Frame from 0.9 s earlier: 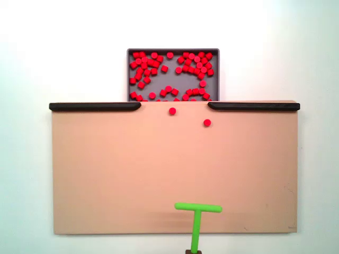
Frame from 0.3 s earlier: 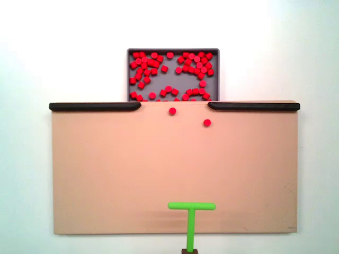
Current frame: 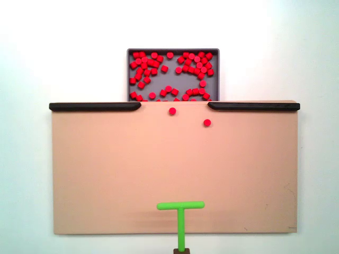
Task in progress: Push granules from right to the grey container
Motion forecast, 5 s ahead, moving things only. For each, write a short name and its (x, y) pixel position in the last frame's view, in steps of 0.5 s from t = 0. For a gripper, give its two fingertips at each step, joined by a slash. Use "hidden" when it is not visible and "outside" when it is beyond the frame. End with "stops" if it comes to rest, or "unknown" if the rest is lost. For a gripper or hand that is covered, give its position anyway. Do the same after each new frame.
green T-shaped pusher with brown handle: (181, 231) (179, 231) (173, 231) (170, 231) (179, 230) (226, 219) (262, 197) (265, 165) (257, 154) (250, 148) (240, 143)
black robot gripper: outside outside outside outside outside (268, 239)/(283, 220) (279, 218)/(290, 199) (284, 182)/(292, 162) (277, 169)/(285, 151) (270, 163)/(277, 144) (261, 157)/(266, 138)

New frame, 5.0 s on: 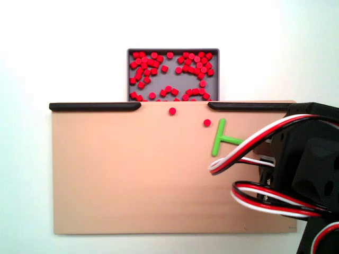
green T-shaped pusher with brown handle: (240, 143) (238, 142) (232, 139) (224, 135) (216, 130) (213, 126) (208, 121) (202, 118) (199, 115) (200, 110) (195, 112)
red cylindrical granule: (207, 123) (207, 123) (206, 122) (197, 120) hidden (186, 112) (182, 109) (179, 98) stops
red cylindrical granule: (172, 111) (172, 111) (172, 111) (172, 111) (172, 111) hidden (172, 111) (171, 110) (169, 105) (170, 96) (170, 94)
red cylindrical granule: (163, 93) (163, 93) (163, 93) (163, 93) (163, 93) (163, 93) (163, 93) (163, 93) (163, 93) (153, 88) (151, 86)
black robot gripper: (261, 157)/(266, 138) (258, 155)/(264, 136) (252, 153)/(258, 134) (242, 150)/(249, 131) (232, 147)/(242, 129) (227, 145)/(238, 128) (220, 142)/(233, 125) (213, 141)/(226, 125) (206, 140)/(221, 125) (203, 136)/(221, 125) (188, 143)/(209, 141)

